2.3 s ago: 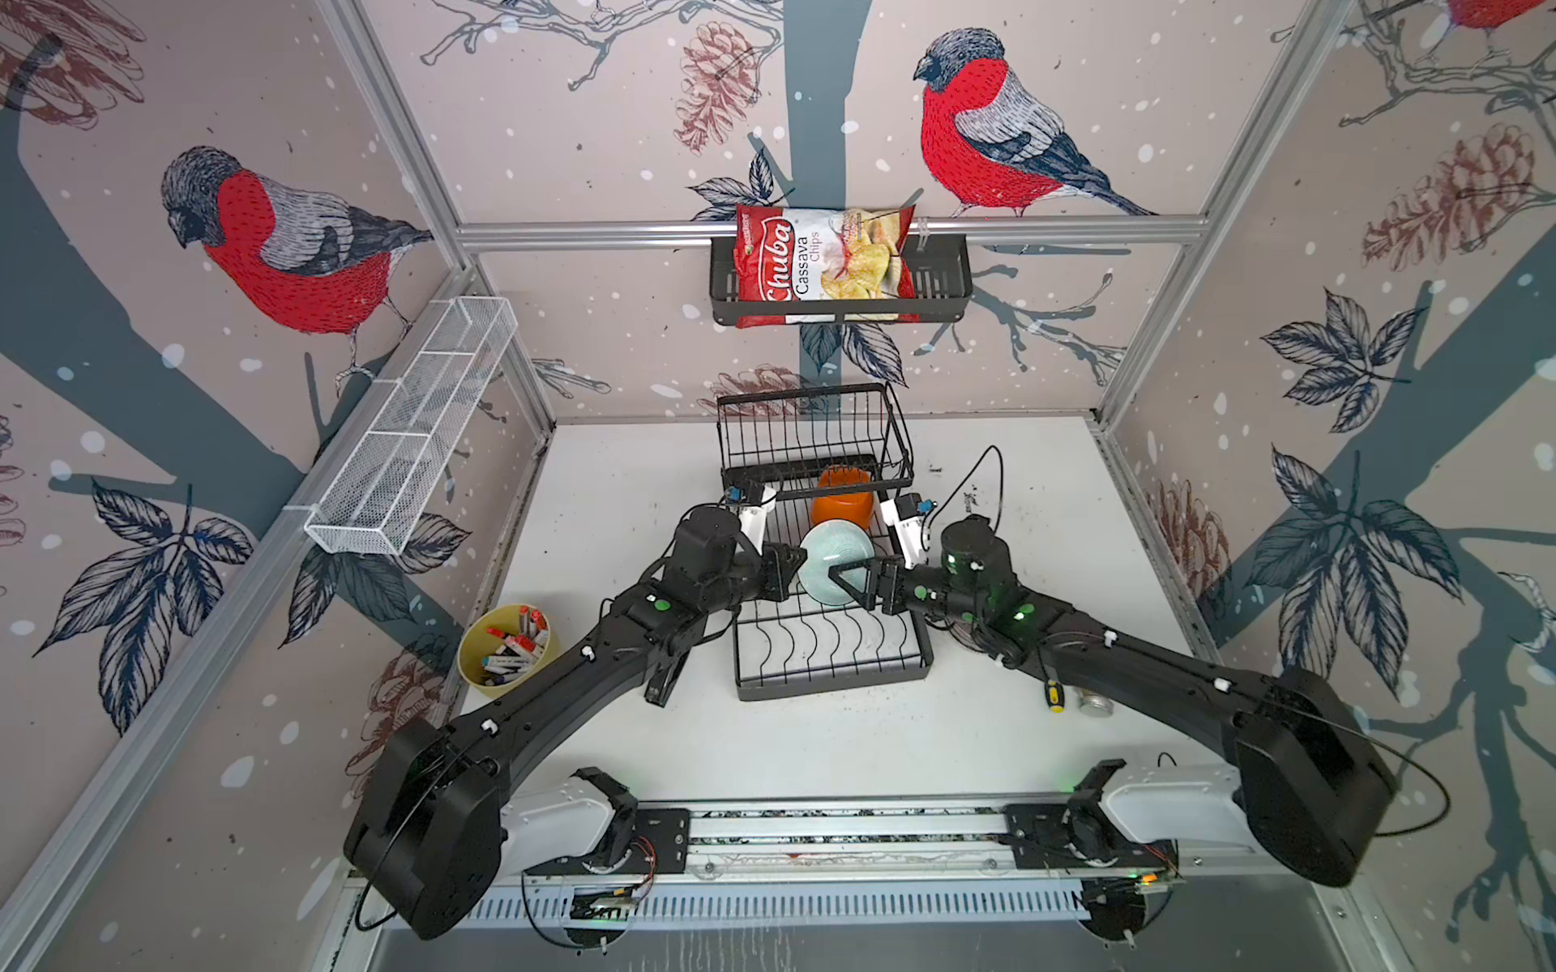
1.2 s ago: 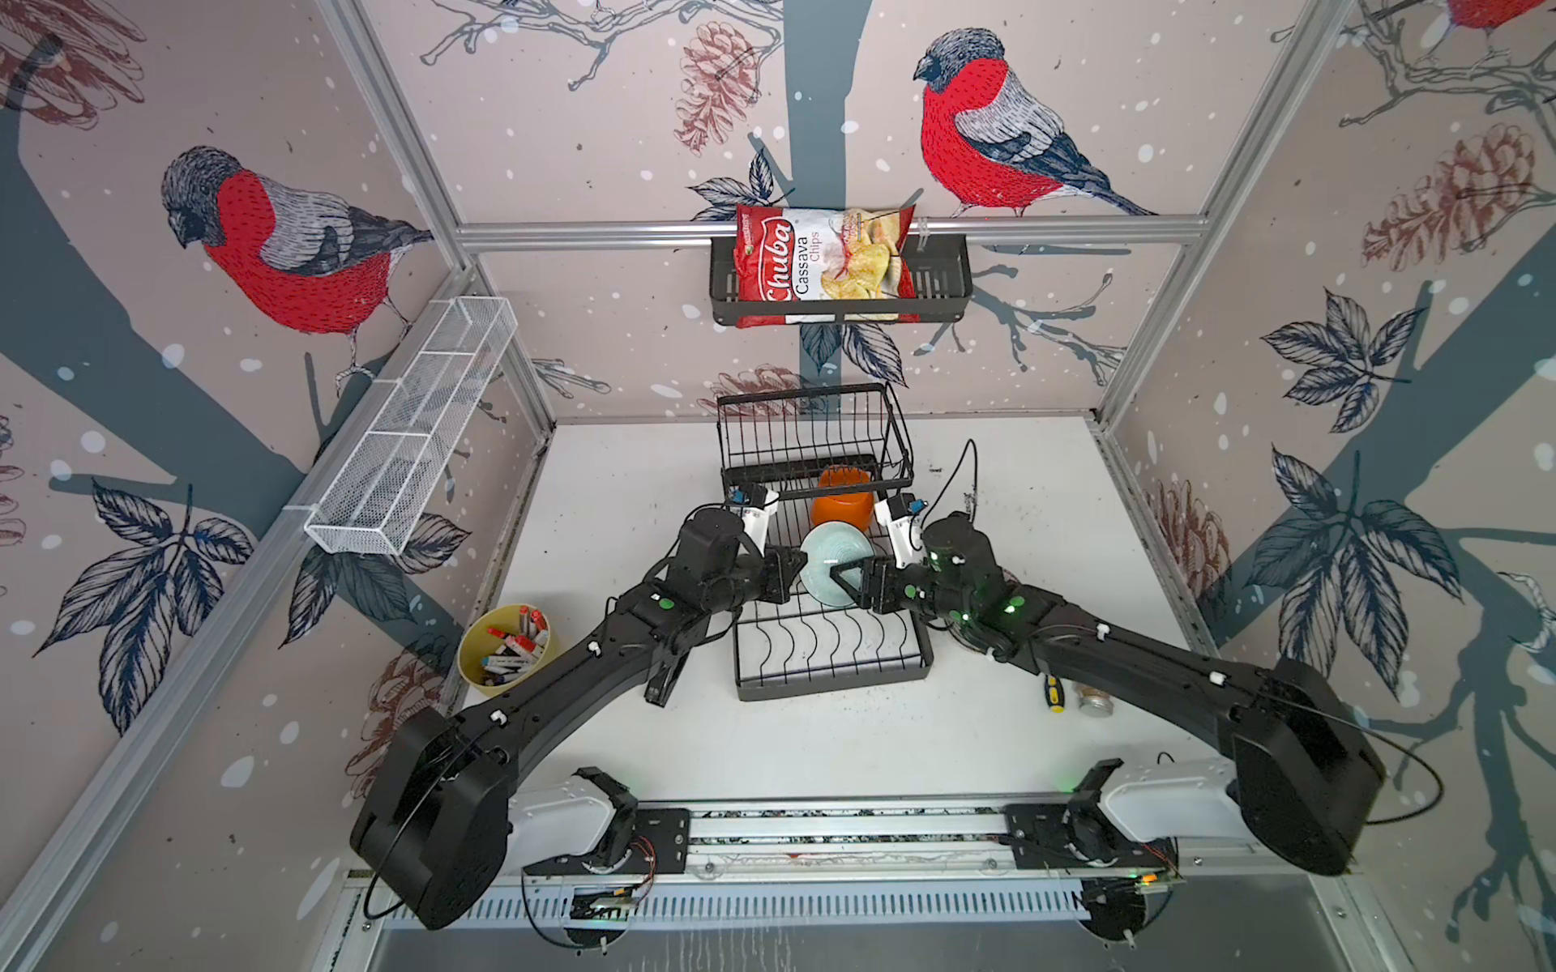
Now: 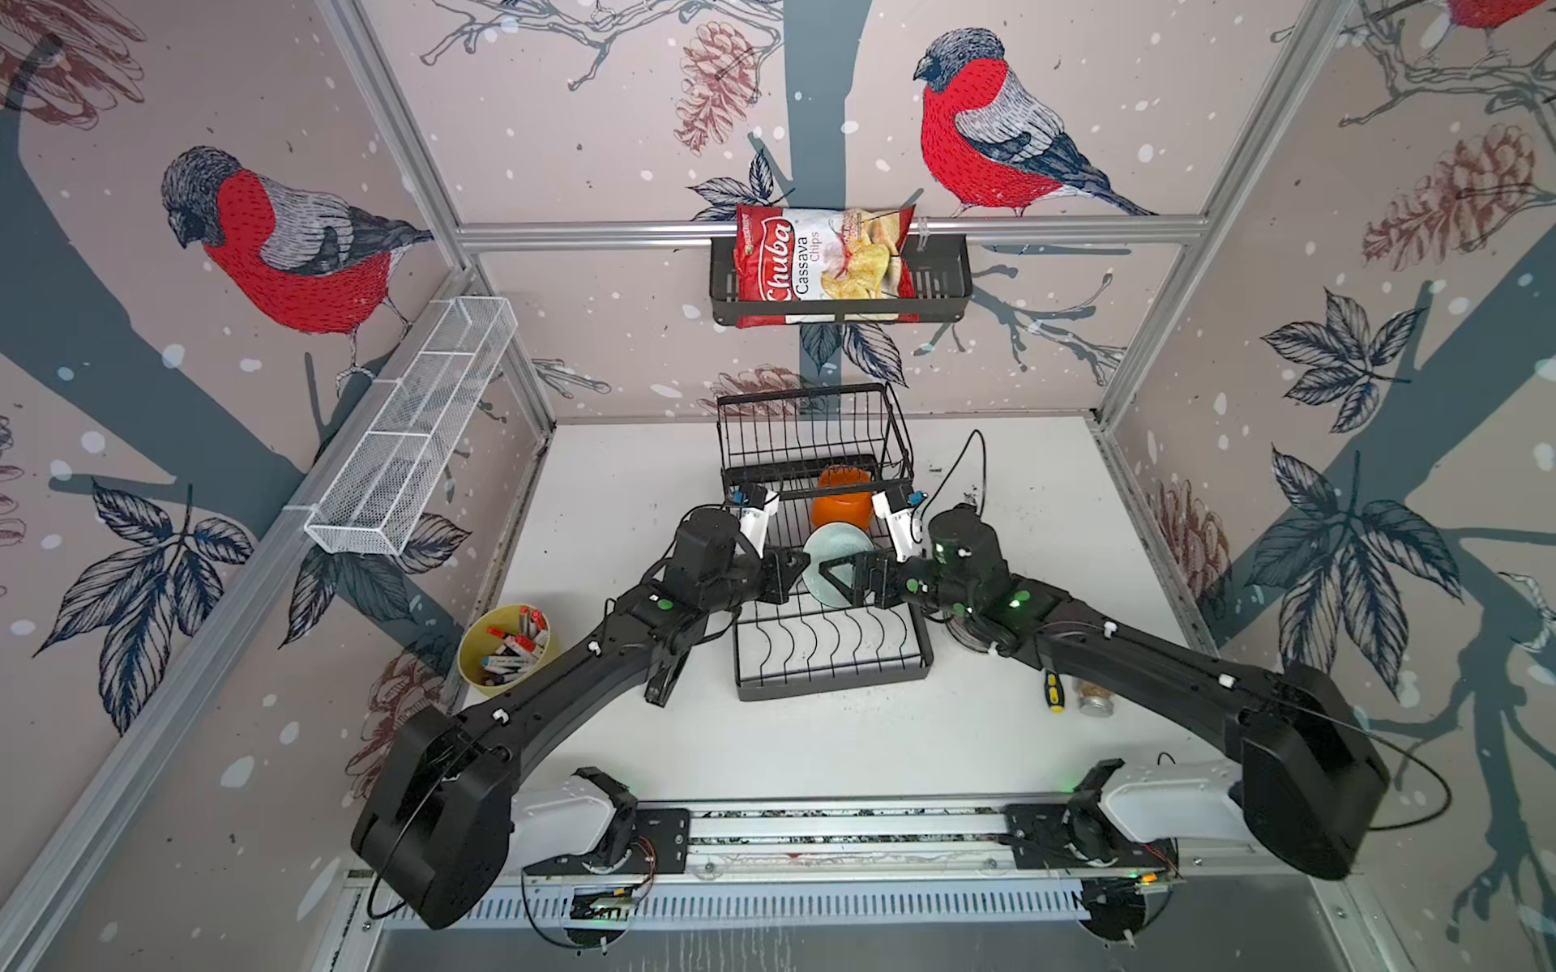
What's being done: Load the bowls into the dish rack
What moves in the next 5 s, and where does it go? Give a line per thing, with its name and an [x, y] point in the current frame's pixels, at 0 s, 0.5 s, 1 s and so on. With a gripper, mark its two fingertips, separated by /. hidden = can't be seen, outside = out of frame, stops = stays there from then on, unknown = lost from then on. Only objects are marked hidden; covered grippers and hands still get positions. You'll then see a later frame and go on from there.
robot's left gripper: [806, 558]/[808, 558] [807, 551]/[810, 551] [811, 555]/[813, 555] [813, 553]/[815, 553] [814, 556]/[821, 557] [814, 556]/[824, 557] [814, 557]/[817, 557] [799, 557]/[802, 557] [787, 564]/[791, 564] [784, 574]/[788, 574] [748, 577]/[792, 574]
robot's right gripper: [821, 568]/[858, 559] [838, 568]/[867, 560] [845, 565]/[869, 558] [848, 563]/[867, 557] [850, 564]/[868, 560] [848, 561]/[867, 558] [833, 558]/[859, 555] [831, 552]/[867, 547] [837, 559]/[859, 555] [843, 563]/[849, 562] [860, 568]/[865, 567]

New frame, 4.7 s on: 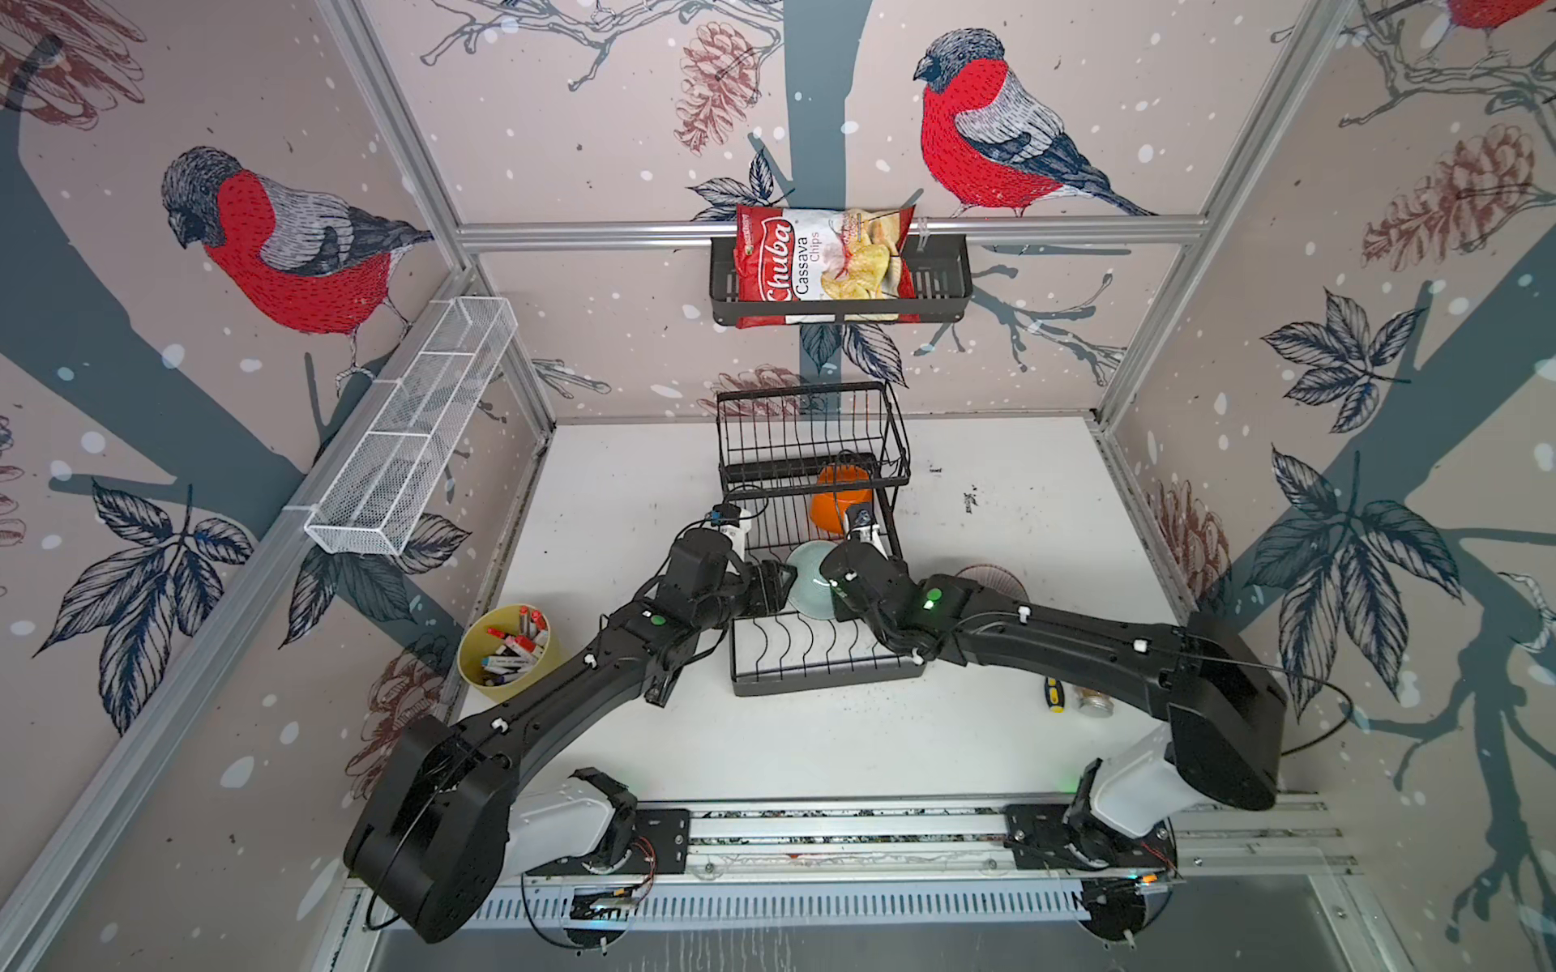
pale green bowl: [822, 578] [841, 571] [847, 562] [851, 556] stops
robot's left gripper: [764, 574]/[796, 572] [735, 577]/[781, 574] [712, 577]/[762, 570] stops
robot's right gripper: [849, 568]/[854, 567] [869, 562]/[875, 561] [882, 553]/[887, 552] [893, 543]/[897, 543] [887, 537]/[891, 537] [885, 535]/[890, 535] [880, 536]/[884, 536] [875, 542]/[879, 542] [868, 546]/[875, 545] [860, 553]/[874, 552] [849, 557]/[877, 553]

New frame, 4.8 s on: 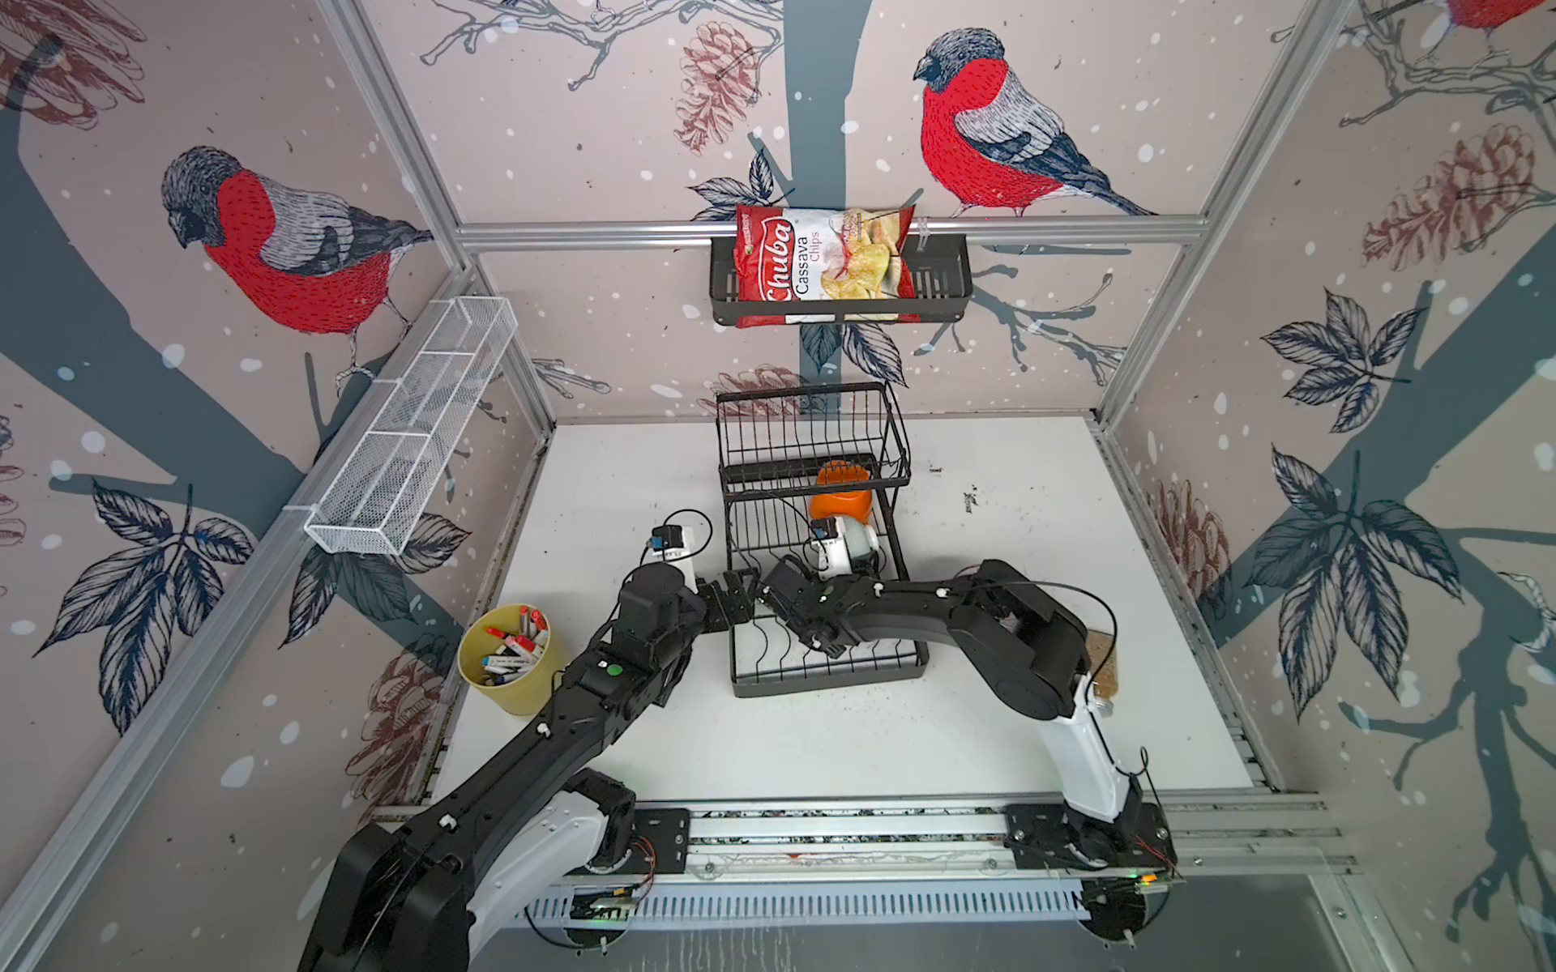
robot's left gripper: [708, 582]/[758, 574] [708, 581]/[758, 573] [707, 584]/[758, 576] [708, 583]/[758, 575] [708, 580]/[759, 573] [733, 577]/[783, 576] [742, 586]/[795, 586] [720, 624]/[770, 624] [731, 635]/[757, 634] [743, 632]/[755, 631] [755, 626]/[765, 624]
robot's right gripper: [854, 557]/[874, 555] [841, 557]/[881, 552] [828, 564]/[884, 556] [827, 572]/[886, 563] [832, 565]/[895, 558] [895, 546]/[956, 553] [956, 550]/[1017, 565] [964, 558]/[1022, 570] [982, 569]/[1033, 583] [1006, 583]/[1047, 599] [1005, 605]/[1039, 620]

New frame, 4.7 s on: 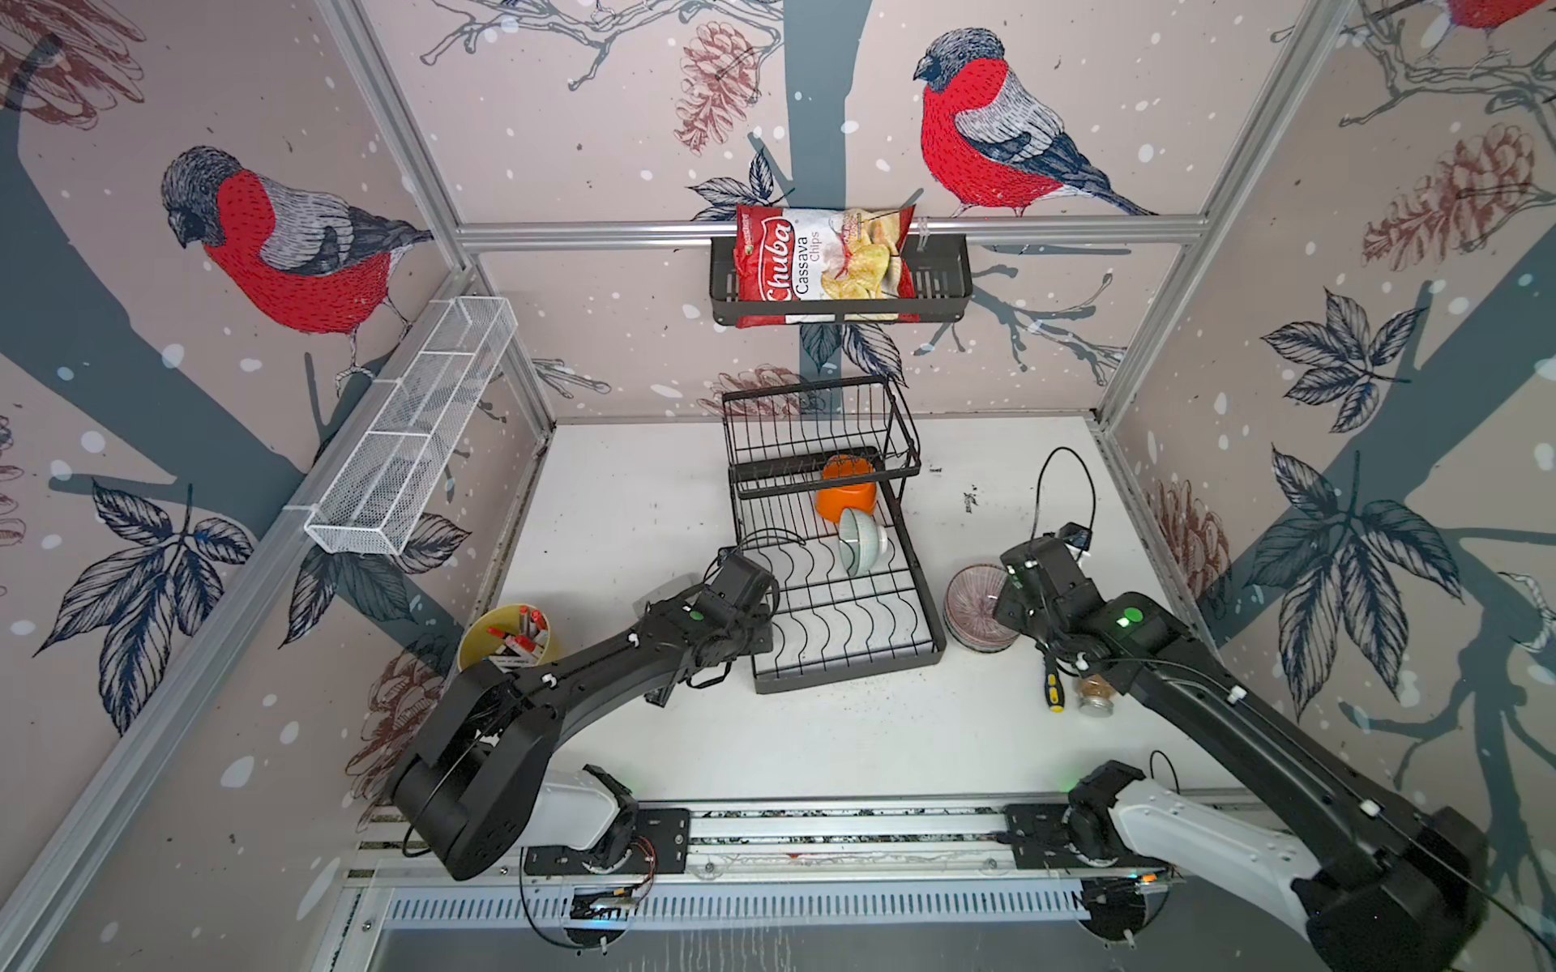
mauve striped bowl: [982, 610] [982, 610] [982, 610] [982, 609] [982, 606] [977, 606] [974, 602] [968, 576] [919, 576] [897, 583] [897, 591]
robot's left gripper: [749, 628]/[760, 627] [753, 622]/[769, 621] [748, 609]/[783, 606] [745, 608]/[781, 604] [742, 609]/[778, 605] [742, 608]/[779, 604] [742, 607]/[779, 604] [737, 603]/[773, 599] [725, 598]/[762, 594] [709, 594]/[751, 586] [699, 589]/[750, 579]
robot's right gripper: [1006, 591]/[1046, 608] [1001, 612]/[1033, 626] [998, 622]/[1022, 633] [999, 625]/[1016, 634] [1003, 626]/[1013, 631] [1006, 626]/[1010, 628] [1007, 622]/[1011, 624] [1000, 593]/[1003, 595] [957, 586]/[961, 587] [938, 591]/[942, 591] [935, 598]/[939, 598]

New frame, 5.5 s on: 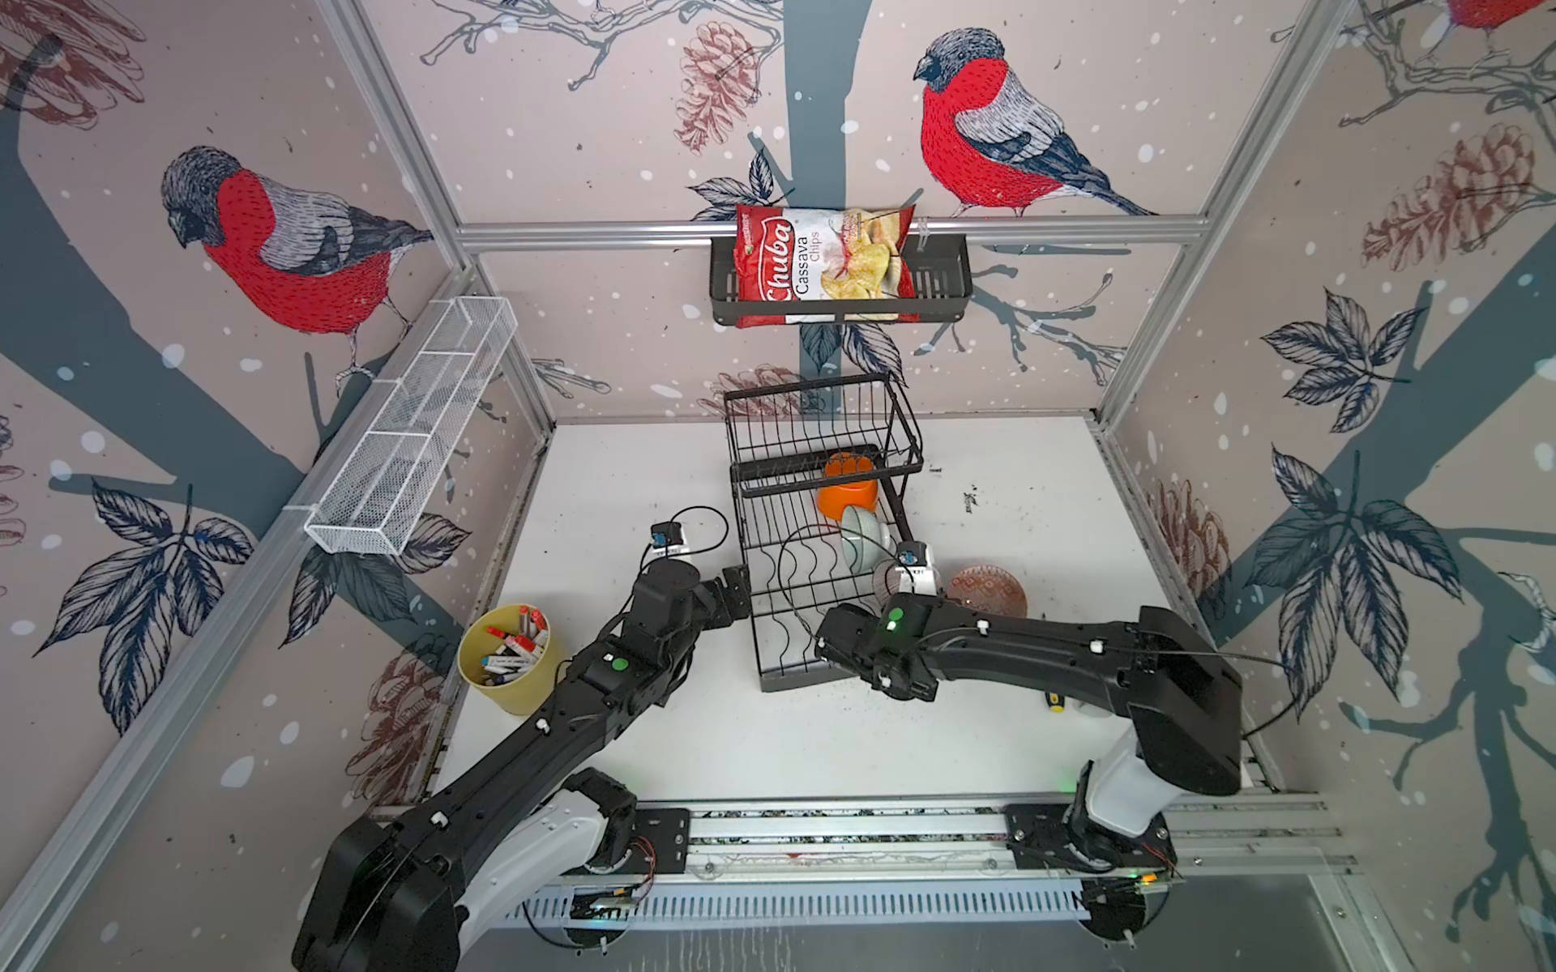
robot's right gripper: [939, 598]/[943, 598] [928, 596]/[931, 596] [926, 597]/[929, 597] [915, 593]/[918, 593] [912, 597]/[915, 597] [911, 598]/[915, 598] [907, 612]/[918, 611] [903, 616]/[926, 614] [894, 611]/[932, 608] [873, 607]/[918, 601] [859, 592]/[906, 587]

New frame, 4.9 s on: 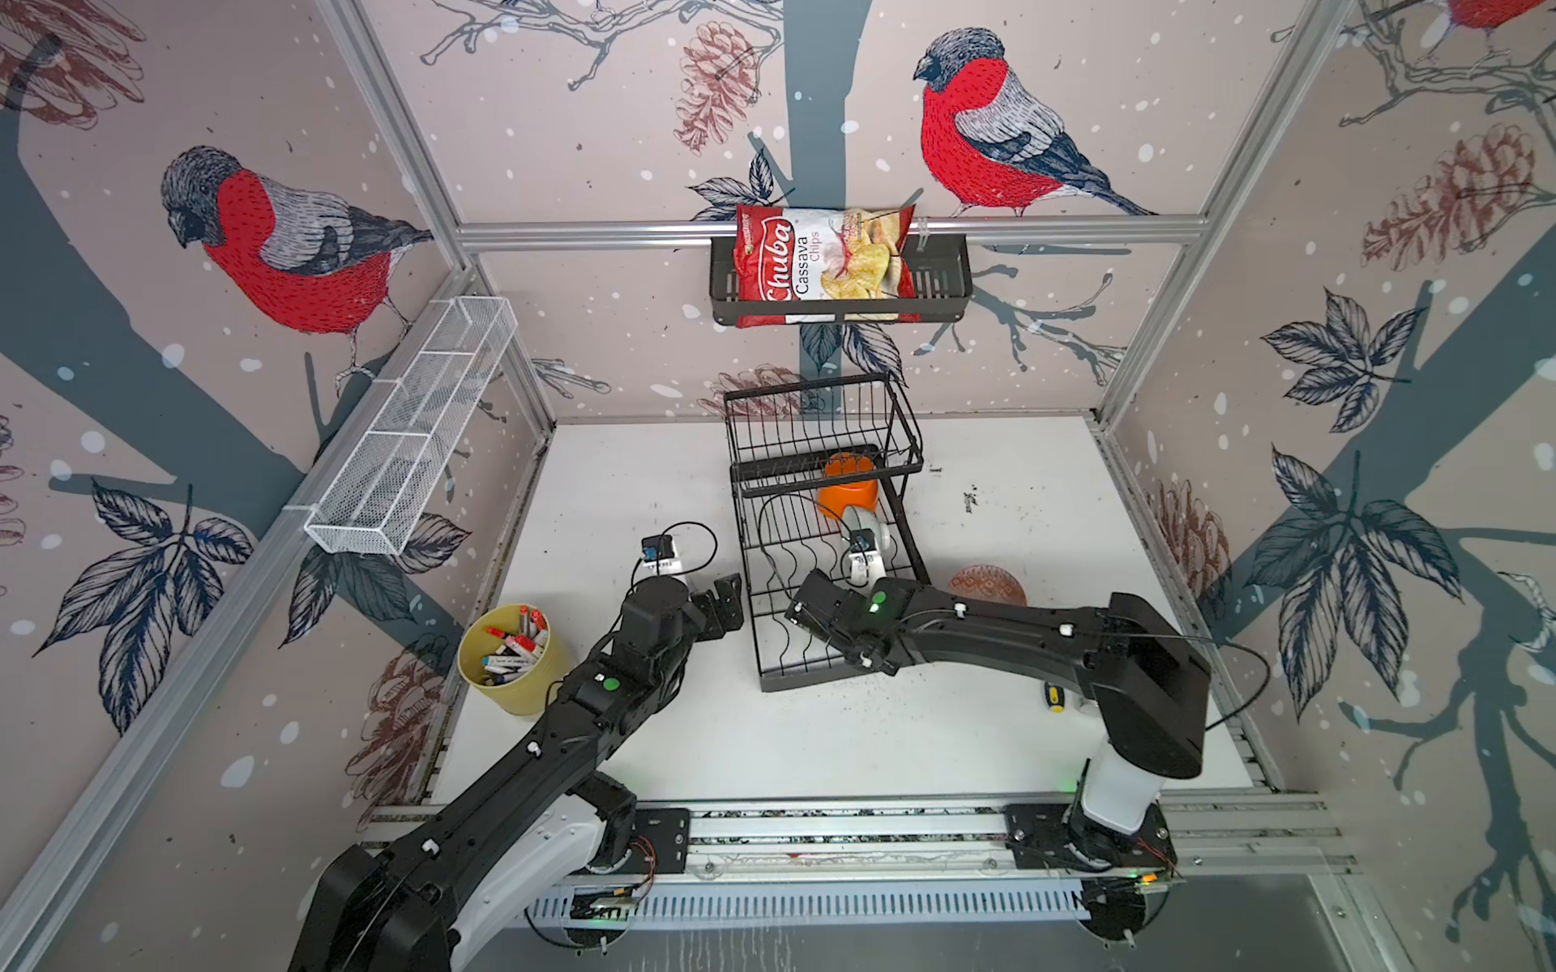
red patterned bowl: [982, 610] hidden hidden hidden [982, 610] [982, 610] [982, 610] [981, 607] [978, 595] [971, 581] [942, 570]
robot's left gripper: [684, 587]/[738, 578] [691, 586]/[744, 578] [700, 594]/[753, 586] [703, 594]/[755, 587] [704, 597]/[756, 590] stops
robot's right gripper: [858, 598]/[905, 593] [889, 574]/[936, 575] [930, 571]/[978, 578] [977, 566]/[1029, 577] [997, 592]/[1039, 599] [1009, 590]/[1037, 597] [1009, 594]/[1027, 599] [1013, 594]/[1024, 597] [1014, 596]/[1019, 597] [1010, 584]/[1014, 585] [991, 562]/[995, 562]

